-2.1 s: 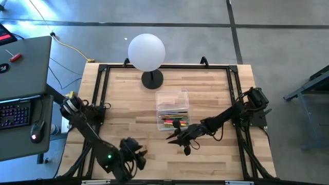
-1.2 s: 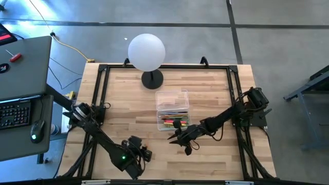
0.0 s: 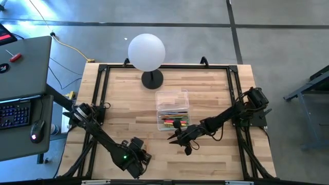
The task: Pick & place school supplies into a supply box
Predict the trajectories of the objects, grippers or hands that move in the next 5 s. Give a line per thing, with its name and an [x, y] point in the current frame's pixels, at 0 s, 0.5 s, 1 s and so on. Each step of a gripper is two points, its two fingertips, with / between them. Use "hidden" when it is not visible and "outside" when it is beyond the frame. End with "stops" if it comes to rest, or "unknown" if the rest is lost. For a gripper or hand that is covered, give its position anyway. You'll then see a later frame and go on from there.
green pencil: [143, 153] hidden hidden [133, 157] [132, 157] [132, 157] hidden hidden hidden hidden hidden
orange pencil: [146, 147] [149, 151] [153, 155] [153, 155] [153, 155] [153, 155] [153, 155] [153, 155] [153, 155] hidden hidden
robot's left gripper: [139, 147]/[145, 150] [141, 148]/[147, 151] [136, 150]/[142, 153] [136, 150]/[141, 153] [134, 149]/[138, 154] [134, 147]/[138, 152] [139, 147]/[140, 148] [151, 134]/[152, 135] [177, 117]/[177, 119] [179, 114]/[180, 117] [172, 127]/[173, 132]
robot's right gripper: [169, 143]/[168, 141] [169, 143]/[168, 141] [169, 143]/[168, 141] [169, 143]/[168, 141] [169, 143]/[168, 141] [169, 143]/[168, 141] [169, 144]/[168, 142] [170, 147]/[169, 144] [189, 155]/[188, 152] [191, 157]/[190, 155] [190, 157]/[188, 155]

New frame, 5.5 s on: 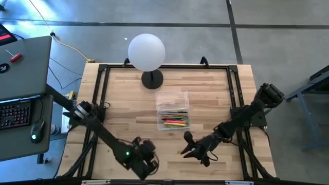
robot's left gripper: [154, 148]/[156, 151] [152, 146]/[154, 148] [150, 144]/[151, 145] [149, 139]/[150, 140] [134, 136]/[134, 138] [143, 145]/[143, 150] [150, 157]/[149, 161] [154, 151]/[152, 154] [153, 153]/[151, 156] [154, 155]/[151, 158] [153, 160]/[150, 163]

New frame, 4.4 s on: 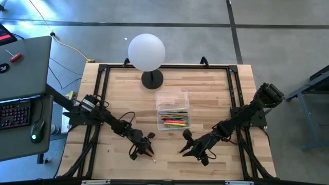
orange pencil: [146, 152] [146, 152] [147, 152] [148, 152] [149, 152] [147, 153] [145, 155] [145, 155] [144, 155] [146, 154] [163, 142]
robot's left gripper: [153, 155]/[151, 158] [154, 159]/[151, 162] [153, 156]/[150, 159] [153, 156]/[150, 159] [155, 155]/[153, 158] [154, 159]/[151, 161] [152, 162]/[149, 165] [148, 163]/[145, 165] [149, 160]/[146, 162] [150, 159]/[150, 159] [170, 147]/[170, 148]

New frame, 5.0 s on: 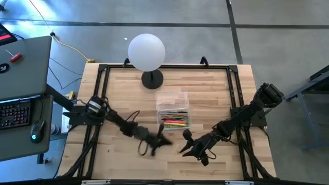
orange pencil: [163, 142] [177, 120] [176, 118] [174, 116] stops
robot's left gripper: [170, 147]/[170, 148] [185, 122]/[185, 123] [185, 118]/[185, 120] [183, 114]/[184, 118] [174, 107]/[174, 111] [158, 107]/[157, 112] [168, 113]/[168, 117] [165, 97]/[167, 100] [160, 91]/[163, 93] [157, 89]/[158, 89] [158, 84]/[159, 84]
robot's right gripper: [182, 156]/[181, 154] [182, 156]/[181, 154] [181, 156]/[180, 154] [181, 159]/[180, 156] [201, 142]/[200, 139] [221, 128]/[220, 125] [220, 126]/[219, 123] [204, 109]/[205, 106] [190, 106]/[192, 102] [185, 119]/[186, 116] [182, 129]/[182, 129]

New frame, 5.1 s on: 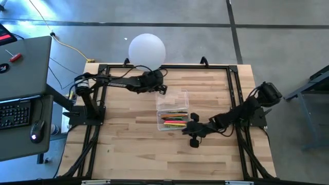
orange pencil: [174, 116] [174, 116] [177, 120] [179, 121] [180, 121] [182, 120] [184, 120] [186, 123] [187, 131] [186, 136] [186, 137]
clear plastic supply box: [173, 110] [173, 111] [176, 115] [179, 118] [180, 119] [182, 119] [185, 119] [186, 122] [187, 131] [186, 136] [186, 137]
robot's left gripper: [157, 84]/[158, 84] [164, 88]/[164, 88] [169, 93]/[170, 93] [177, 99]/[178, 99] [181, 110]/[181, 110] [176, 122]/[176, 123] [177, 121]/[177, 121] [179, 115]/[179, 115] [178, 115]/[179, 115] [179, 113]/[179, 114] [181, 118]/[181, 118]
robot's right gripper: [182, 131]/[182, 131] [182, 134]/[182, 134] [183, 135]/[183, 135] [184, 136]/[184, 136] [184, 136]/[184, 136] [185, 136]/[185, 136] [186, 136]/[186, 136] [188, 146]/[188, 146] [192, 158]/[192, 158] [199, 168]/[199, 168] [203, 179]/[203, 179]

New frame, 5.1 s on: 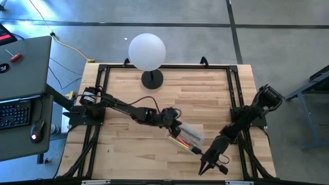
orange pencil: [186, 137] [186, 137] [187, 137] [188, 138] [189, 138] [189, 137] [188, 134] [185, 127] [184, 125] [182, 124] [182, 123]
clear plastic supply box: [186, 137] [186, 137] [186, 137] [187, 138] [188, 138] [189, 138] [188, 135] [185, 128] [184, 126] [182, 125] [182, 124]
robot's left gripper: [181, 122]/[181, 122] [178, 132]/[178, 132] [179, 136]/[179, 136] [180, 135]/[180, 135] [181, 132]/[182, 132] [179, 130]/[179, 130] [176, 130]/[176, 130] [172, 129]/[172, 129] [171, 127]/[171, 127] [171, 122]/[171, 123] [152, 102]/[152, 103]
robot's right gripper: [201, 177]/[201, 177] [194, 166]/[194, 166] [190, 146]/[190, 146] [190, 145]/[190, 145] [193, 150]/[193, 150] [199, 157]/[199, 157] [198, 148]/[198, 148] [197, 138]/[197, 138] [197, 133]/[197, 133] [196, 135]/[196, 135] [206, 124]/[206, 124]

